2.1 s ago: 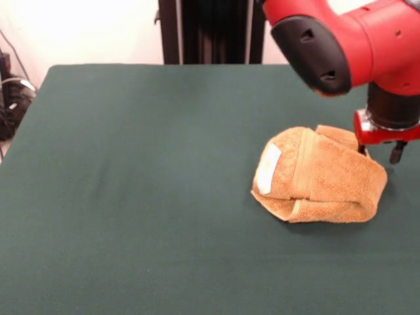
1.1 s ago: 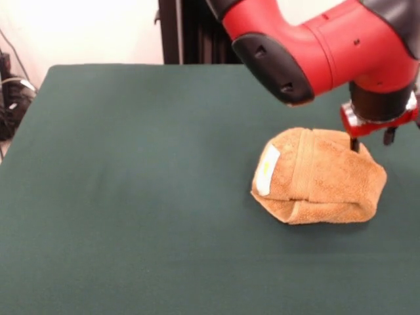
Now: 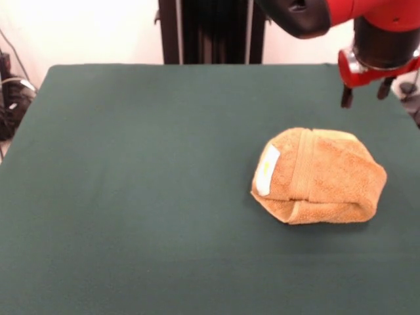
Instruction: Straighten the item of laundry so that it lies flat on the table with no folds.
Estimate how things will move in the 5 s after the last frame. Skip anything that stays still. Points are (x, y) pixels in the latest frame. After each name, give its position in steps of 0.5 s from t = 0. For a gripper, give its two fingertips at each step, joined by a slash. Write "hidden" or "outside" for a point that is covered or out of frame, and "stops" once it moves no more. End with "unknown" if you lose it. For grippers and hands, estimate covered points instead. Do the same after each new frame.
orange towel: (319, 177) (319, 177) (319, 177) (318, 178) (318, 179) (318, 178) (318, 178) (318, 178) (320, 177) (342, 189) (346, 194)
gripper: (383, 99)/(357, 106) (384, 116)/(357, 124) (377, 129)/(351, 137) (356, 134)/(332, 144) (351, 135)/(328, 147) (349, 123)/(326, 135) (339, 73)/(315, 86) (338, 78)/(312, 90) (369, 141)/(345, 154) outside/(402, 201) outside/(416, 204)

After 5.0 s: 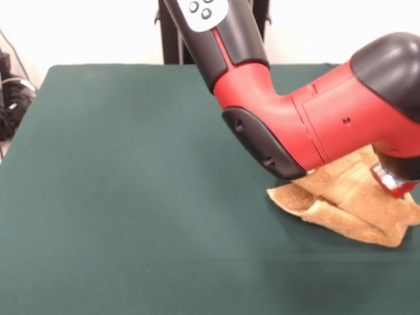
gripper: outside/(416, 204) outside outside outside outside outside outside/(410, 189) outside/(408, 183) stops

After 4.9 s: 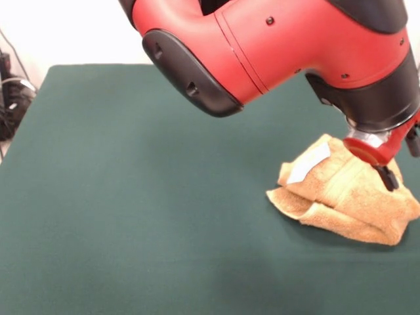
gripper: outside/(408, 181) (401, 138)/(385, 162) (365, 102)/(350, 124) (313, 77)/(296, 97) (275, 38)/(256, 56) (252, 1)/(229, 18) outside outside outside/(230, 2) (259, 33)/(233, 46) (256, 32)/(231, 45)

